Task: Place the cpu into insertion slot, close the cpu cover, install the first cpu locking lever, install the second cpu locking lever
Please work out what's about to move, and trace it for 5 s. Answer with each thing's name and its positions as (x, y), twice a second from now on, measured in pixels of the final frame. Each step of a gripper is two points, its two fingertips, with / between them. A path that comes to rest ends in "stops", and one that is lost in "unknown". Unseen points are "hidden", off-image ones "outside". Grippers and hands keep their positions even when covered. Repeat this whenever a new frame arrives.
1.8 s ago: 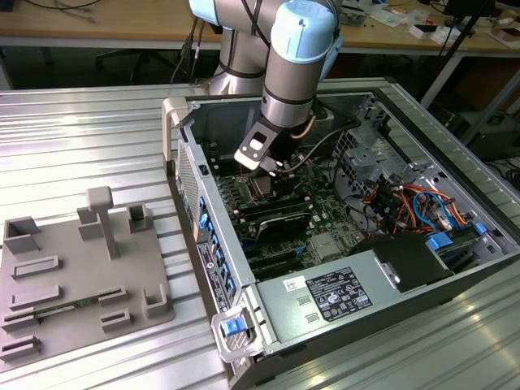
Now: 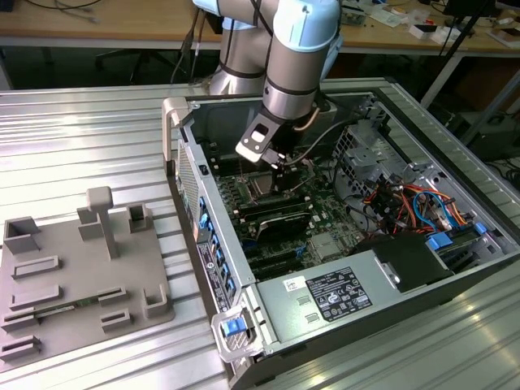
gripper: (278, 189)/(266, 168) (279, 186)/(267, 165) (278, 180)/(273, 171) (276, 175)/(275, 175) (275, 175)/(275, 175) (276, 175)/(276, 175) (271, 176)/(271, 176) stops

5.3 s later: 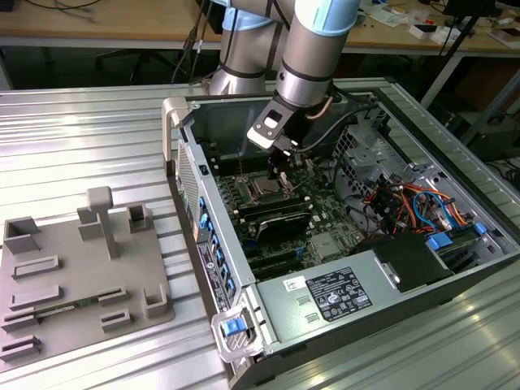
gripper: (275, 174)/(275, 174) (278, 173)/(278, 173) (281, 166)/(281, 166) (284, 161)/(283, 161) (290, 159)/(290, 159) (301, 156)/(301, 156) (309, 154)/(309, 154) (319, 151)/(319, 151) stops

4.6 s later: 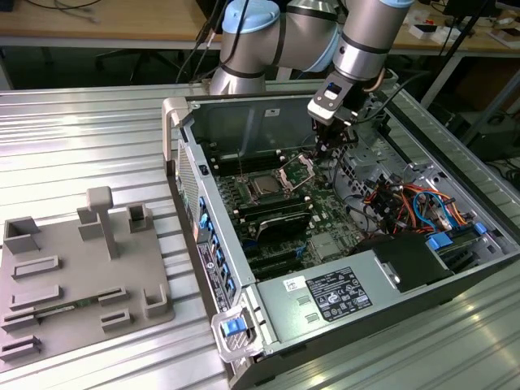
metal CPU socket cover: (297, 174) (297, 174) (297, 174) (296, 173) (296, 172) (296, 172) (294, 171) (293, 171) (290, 170) (288, 169) (284, 170)
gripper: (321, 152)/(321, 152) (320, 152)/(320, 152) (319, 155)/(318, 155) (317, 158)/(317, 157) (320, 157)/(320, 157) (318, 158)/(318, 158) (313, 159)/(313, 159) (307, 161)/(307, 160) (303, 161)/(302, 161) (300, 162)/(299, 162) (297, 162)/(297, 162)

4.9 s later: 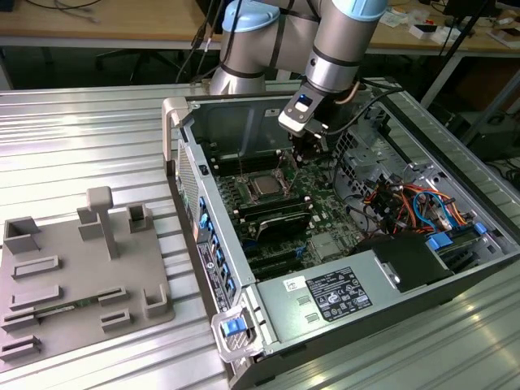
metal CPU socket cover: (286, 169) (277, 173) (270, 178) (266, 183) stops
gripper: (298, 162)/(297, 162) (294, 163)/(294, 163) (287, 164)/(287, 164) (275, 167)/(275, 166) (275, 167)/(275, 167) (275, 167)/(275, 167) (273, 169)/(272, 168) (272, 170)/(272, 169) (269, 171)/(269, 171) (261, 174)/(261, 173) (258, 176)/(258, 176)

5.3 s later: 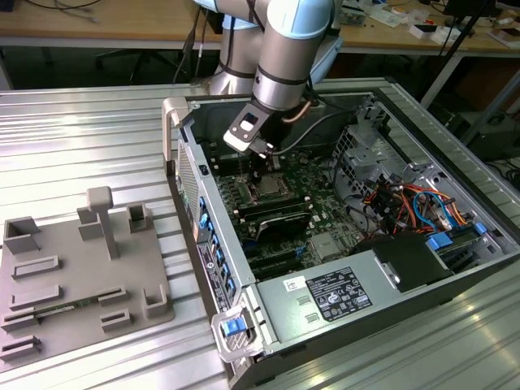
gripper: (257, 178)/(257, 178) (255, 182)/(255, 182) (255, 181)/(255, 181) (257, 178)/(256, 177) (264, 176)/(263, 176) (273, 174)/(273, 174) stops

